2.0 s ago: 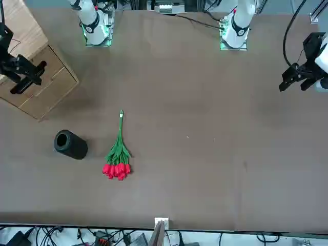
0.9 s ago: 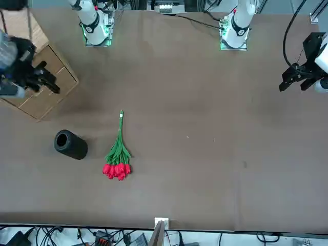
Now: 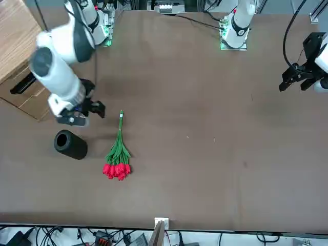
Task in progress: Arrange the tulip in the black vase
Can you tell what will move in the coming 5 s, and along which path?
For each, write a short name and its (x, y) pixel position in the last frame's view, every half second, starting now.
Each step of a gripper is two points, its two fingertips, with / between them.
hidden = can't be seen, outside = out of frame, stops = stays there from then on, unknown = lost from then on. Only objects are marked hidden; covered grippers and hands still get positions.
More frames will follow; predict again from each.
red tulip bouquet: (118, 153) (118, 153) (118, 153) (118, 153) (118, 153) (118, 153) (118, 153) (118, 153) (119, 153) (119, 154) (112, 155)
left gripper: (104, 116)/(86, 116) (115, 122)/(100, 122) (120, 126)/(105, 126) (124, 129)/(110, 129) (126, 131)/(112, 131) (126, 133)/(113, 132) (126, 134)/(115, 134) (124, 135)/(118, 135) (122, 136)/(119, 136) (122, 137)/(119, 137) (116, 136)/(112, 136)

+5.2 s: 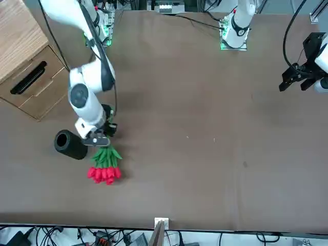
red tulip bouquet: (107, 155) (79, 154) (54, 152) (37, 147) (21, 140) (15, 135) (22, 133) (20, 126) (25, 126) (30, 129) (33, 128)
left gripper: (111, 135)/(108, 135) (91, 133)/(87, 132) (75, 131)/(71, 129) (62, 132)/(59, 129) (49, 135)/(47, 130) (41, 139)/(40, 134) (42, 140)/(41, 134) (36, 137)/(36, 131) (39, 138)/(39, 132) (42, 139)/(42, 133) (44, 138)/(45, 131)

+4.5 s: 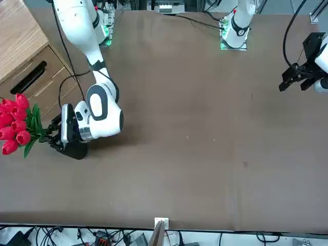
red tulip bouquet: (30, 129) (33, 128) (37, 128) (39, 132) (42, 135) (46, 136) (47, 134) (47, 133) (51, 135) (51, 138) (50, 138)
left gripper: (42, 139)/(42, 133) (44, 138)/(45, 131) (47, 137)/(48, 130) (49, 138)/(50, 131) (51, 141)/(52, 131) (52, 146)/(53, 125) (51, 147)/(52, 123) (48, 145)/(48, 120) (47, 142)/(46, 117) (47, 140)/(44, 114) (47, 131)/(36, 107)

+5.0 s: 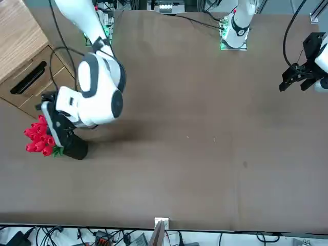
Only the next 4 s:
left gripper: (47, 131)/(36, 107) (42, 116)/(19, 100) (43, 114)/(20, 103) (44, 111)/(21, 106) (45, 109)/(22, 109) (42, 98)/(18, 100) (41, 88)/(17, 91) (45, 82)/(23, 83) (48, 76)/(27, 78)

